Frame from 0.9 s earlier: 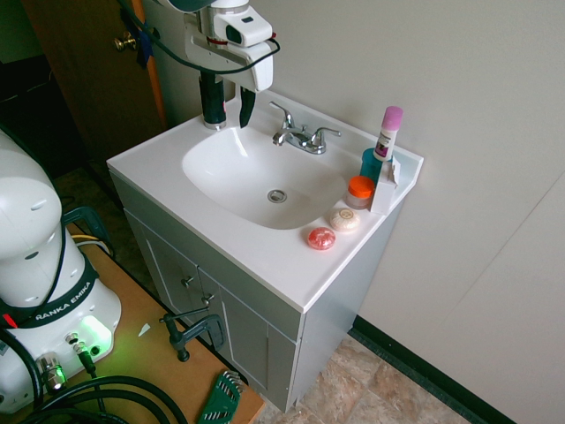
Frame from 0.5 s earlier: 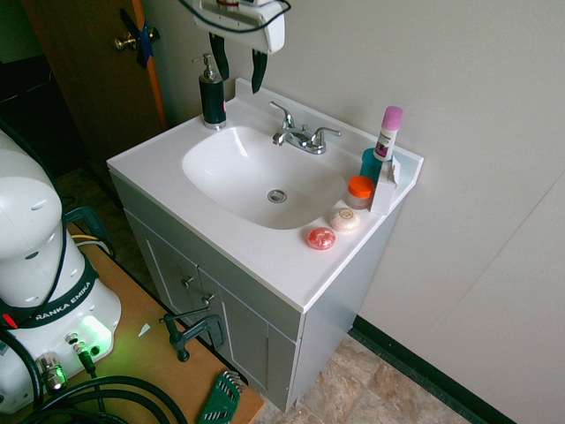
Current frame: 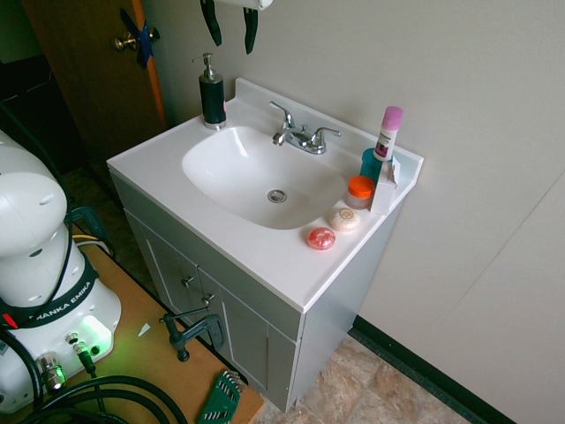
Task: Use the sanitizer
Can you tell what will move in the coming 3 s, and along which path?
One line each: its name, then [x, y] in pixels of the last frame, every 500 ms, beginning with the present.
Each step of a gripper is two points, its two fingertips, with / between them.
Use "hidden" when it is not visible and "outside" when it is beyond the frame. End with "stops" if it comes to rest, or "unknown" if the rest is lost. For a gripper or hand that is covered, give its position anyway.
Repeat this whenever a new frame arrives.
robot gripper with black fingers: [219, 46]/[248, 54] [208, 35]/[230, 40] [206, 40]/[215, 42] [205, 48]/[207, 49] [207, 54]/[209, 55] [206, 52]/[208, 53] [205, 49]/[207, 50]

